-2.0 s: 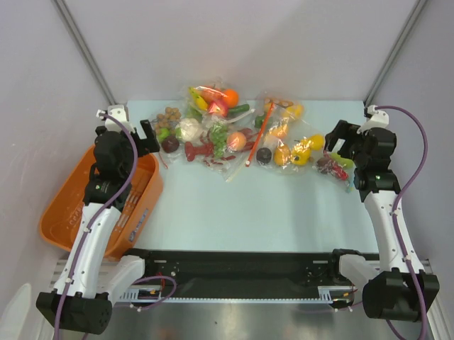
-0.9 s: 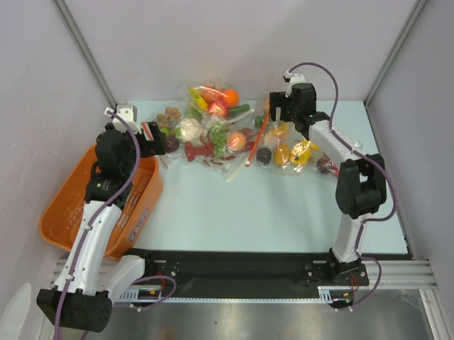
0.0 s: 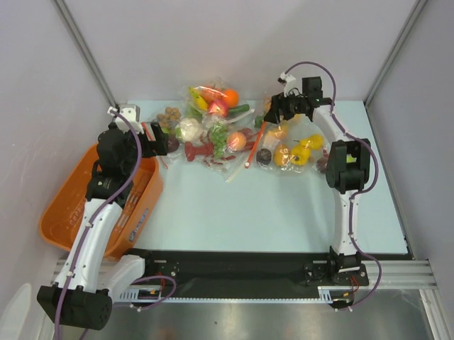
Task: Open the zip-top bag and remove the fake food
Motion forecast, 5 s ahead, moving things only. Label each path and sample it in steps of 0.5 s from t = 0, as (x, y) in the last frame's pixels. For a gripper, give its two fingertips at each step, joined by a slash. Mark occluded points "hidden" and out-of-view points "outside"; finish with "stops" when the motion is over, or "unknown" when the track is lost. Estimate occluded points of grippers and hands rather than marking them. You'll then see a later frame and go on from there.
clear zip-top bag with red zipper: (282, 144) (282, 146) (277, 143) (272, 140) (270, 143) (271, 150) (261, 169) (255, 184) (253, 193) (254, 195) (257, 194)
dark round fake plum: (264, 157) (265, 162) (258, 157) (250, 150) (247, 156) (246, 161) (241, 172) (238, 182) (238, 193) (238, 197) (244, 199)
yellow fake bell pepper: (299, 154) (299, 158) (293, 158) (286, 158) (285, 161) (282, 166) (255, 183) (242, 196) (247, 201) stops
orange-yellow oval fake fruit: (282, 156) (282, 160) (274, 159) (266, 157) (264, 161) (263, 166) (241, 180) (228, 191) (230, 197) (231, 198) (235, 194)
yellow fake lemon: (314, 142) (311, 143) (307, 146) (304, 149) (302, 152) (299, 156) (270, 176) (255, 190) (261, 196) stops
robot's left gripper: (141, 134)/(167, 135) (157, 135)/(183, 139) (197, 142)/(219, 151) (214, 146)/(233, 158) (213, 146)/(233, 157) (232, 160)/(232, 160) (239, 169)/(239, 169) (236, 186)/(236, 186) (233, 193)/(233, 193) (233, 193)/(233, 193) (230, 181)/(236, 202)
robot's right gripper: (265, 119)/(275, 114) (271, 121)/(271, 121) (274, 107)/(274, 107) (273, 107)/(273, 107) (272, 111)/(272, 111) (272, 122)/(272, 122) (281, 145)/(294, 142) (285, 147)/(299, 133) (252, 174)/(259, 156) (242, 189)/(248, 171) (246, 184)/(246, 184)

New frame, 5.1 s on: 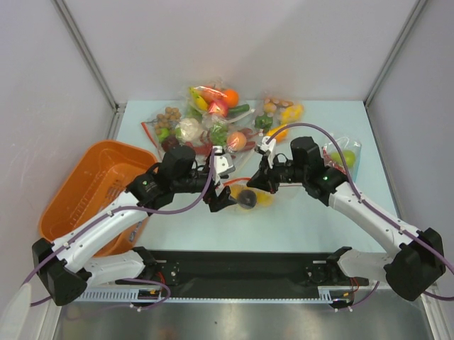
clear zip-top bag with red zipper: (258, 193) (264, 191) (262, 193) (260, 196) (260, 199) (261, 203) (261, 205) (261, 205) (260, 204) (258, 202) (252, 198)
dark round fake plum: (246, 199) (262, 198) (260, 204) (260, 208) (260, 211) (260, 214) (260, 215) (260, 215) (259, 215) (256, 214) (251, 210)
yellow fake bell pepper: (249, 197) (248, 193) (246, 200) (245, 205) (246, 208) (247, 208) (247, 208) (247, 208) (246, 208) (245, 206) (240, 201)
orange-yellow oval fake fruit: (236, 193) (238, 186) (234, 191) (233, 197) (234, 202) (234, 205) (234, 205) (234, 205) (233, 204) (230, 202) (226, 193)
yellow fake lemon: (264, 198) (272, 197) (271, 203) (270, 207) (269, 208) (269, 209) (269, 209) (269, 209) (268, 209) (267, 209) (262, 207)
robot's left gripper: (229, 178)/(237, 201) (227, 176)/(236, 199) (226, 173)/(237, 194) (237, 186)/(237, 186) (238, 195)/(238, 195) (238, 198)/(238, 198) (238, 199)/(238, 199) (238, 199)/(238, 199) (236, 197)/(236, 197) (234, 192)/(234, 192) (228, 181)/(228, 181)
robot's right gripper: (247, 183)/(247, 183) (252, 178)/(252, 178) (255, 178)/(255, 178) (256, 178)/(256, 178) (250, 180)/(252, 171) (237, 186)/(237, 177) (233, 190)/(232, 182) (230, 187)/(230, 187) (231, 185)/(231, 184) (237, 183)/(237, 182) (246, 181)/(246, 180)

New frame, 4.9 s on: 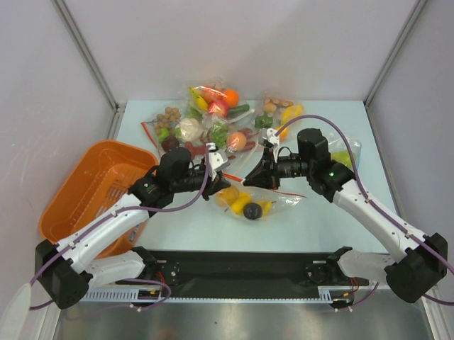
clear zip-top bag with red zipper: (253, 199) (246, 192) (230, 181) (220, 176) (223, 177) (226, 179) (229, 181) (235, 180) (245, 175) (252, 174) (255, 176)
dark round fake plum: (253, 211) (243, 204) (231, 196) (221, 191) (222, 190) (225, 192) (227, 193) (232, 194) (243, 192) (252, 189) (252, 191)
yellow fake bell pepper: (241, 203) (234, 195) (222, 189) (212, 186) (213, 182) (216, 183) (219, 184) (223, 186) (235, 183) (249, 177) (251, 179)
orange-yellow oval fake fruit: (227, 195) (221, 184) (209, 175) (199, 170) (200, 169) (203, 170) (205, 172) (209, 174) (222, 174) (239, 173) (240, 176)
yellow fake lemon: (263, 208) (255, 204) (244, 202) (233, 198) (233, 195) (236, 195) (239, 195) (243, 195) (255, 195) (264, 192) (265, 192)
robot's left gripper: (230, 184)/(230, 184) (222, 172)/(222, 172) (205, 160)/(205, 160) (193, 154)/(193, 154) (204, 158)/(204, 158) (209, 161)/(209, 161) (210, 162)/(210, 162) (212, 163)/(215, 165) (201, 153)/(216, 161) (222, 162)/(238, 166) (238, 167)/(240, 167)
robot's right gripper: (244, 181)/(244, 181) (250, 180)/(250, 180) (253, 181)/(253, 180) (255, 181)/(255, 180) (254, 173)/(258, 165) (240, 172)/(245, 163) (238, 175)/(243, 166) (237, 172)/(237, 172) (251, 155)/(251, 155) (250, 157)/(250, 157) (254, 159)/(254, 159)

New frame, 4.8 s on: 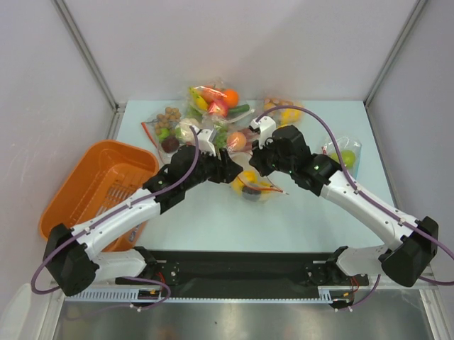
clear zip-top bag with red zipper: (255, 177) (256, 174) (250, 176) (250, 178) (252, 180) (254, 180) (256, 181) (259, 181) (262, 182) (264, 182) (266, 182)
dark round fake plum: (251, 191) (255, 189) (250, 191) (248, 191) (248, 192) (249, 192) (252, 193) (255, 195) (258, 197) (260, 198) (262, 198)
yellow fake bell pepper: (248, 180) (257, 176) (250, 178) (248, 178) hidden hidden hidden hidden (268, 182) (268, 182) hidden
orange-yellow oval fake fruit: (238, 182) (243, 163) (238, 166) (237, 167) hidden hidden hidden hidden (250, 171) hidden hidden
yellow fake lemon: (263, 191) (268, 194) (266, 195) (265, 195) (265, 195) (266, 194) (267, 192) (272, 193) (277, 194) (279, 194) (281, 194)
robot's left gripper: (230, 166)/(242, 168) (239, 166)/(239, 166) (214, 170)/(220, 171) (220, 162)/(234, 169) (240, 167)/(251, 174) (248, 171)/(259, 180) (255, 171)/(266, 180) (260, 171)/(271, 181) (260, 178)/(272, 189) (257, 188)/(268, 199) (261, 184)/(273, 195)
robot's right gripper: (250, 161)/(250, 161) (271, 151)/(271, 151) (259, 160)/(259, 160) (250, 164)/(250, 164) (250, 167)/(250, 167) (259, 166)/(259, 166) (270, 168)/(270, 168) (275, 173)/(275, 173) (276, 167)/(276, 167) (269, 158)/(269, 158) (270, 160)/(270, 160)

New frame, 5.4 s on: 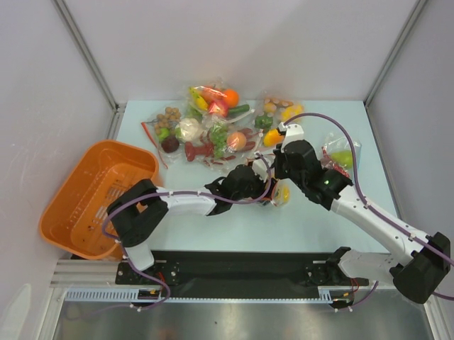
dark round fake plum: (264, 197) (265, 196) (267, 195) (267, 193) (266, 194) (265, 197) (265, 199) (265, 195) (264, 185) (265, 175) (236, 155)
orange-yellow oval fake fruit: hidden hidden hidden (253, 166) (251, 168) (250, 169) (250, 170) hidden hidden hidden (249, 175)
robot's left gripper: (265, 182)/(278, 193) (270, 180)/(283, 191) (276, 184)/(280, 186) (277, 183)/(277, 183) (261, 180)/(274, 189) (258, 184)/(273, 193) (260, 189)/(273, 198) (259, 188)/(271, 196) (259, 179)/(272, 187) (258, 170)/(271, 178) (239, 154)/(253, 162)
robot's right gripper: (274, 162)/(274, 162) (277, 160)/(277, 160) (279, 161)/(279, 161) (277, 165)/(277, 165) (277, 166)/(277, 166) (277, 168)/(277, 168) (280, 170)/(280, 170) stops

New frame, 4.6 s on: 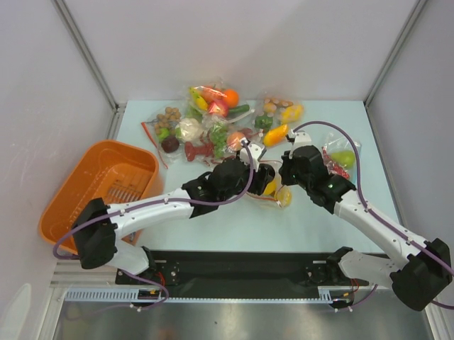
clear zip-top bag with red zipper: (267, 184) (265, 184) (265, 184) (265, 184) (265, 184) (266, 184) (271, 186) (274, 187) (278, 188) stops
dark round fake plum: (265, 174) (229, 150) (150, 156) hidden hidden hidden hidden hidden (94, 241) stops
yellow fake bell pepper: (267, 186) (265, 183) (265, 183) (265, 183) (265, 183) (265, 184) (267, 185) (271, 187) (274, 187) hidden (282, 190)
orange-yellow oval fake fruit: hidden (249, 175) (249, 175) (249, 175) (249, 175) (249, 175) hidden hidden hidden hidden (259, 175)
yellow fake lemon: (283, 196) (282, 196) (282, 196) (282, 196) (282, 196) (283, 196) (284, 197) (285, 198) (288, 198) (293, 196) (295, 192)
robot's left gripper: (257, 168)/(271, 176) (225, 150)/(240, 156) (147, 148)/(163, 145) (126, 166)/(143, 161) (116, 173)/(142, 163) (142, 157)/(168, 154) (244, 149)/(267, 161) (268, 169)/(286, 182) (273, 184)/(288, 198) (275, 184)/(291, 198) (271, 183)/(287, 195)
robot's right gripper: (280, 170)/(280, 170) (280, 170)/(280, 170) (280, 170)/(280, 170) (280, 170)/(280, 170) (281, 170)/(281, 170) (280, 170)/(280, 170) (282, 170)/(282, 170) (287, 171)/(287, 171) (288, 170)/(288, 170) (295, 172)/(295, 172) (303, 164)/(315, 164)

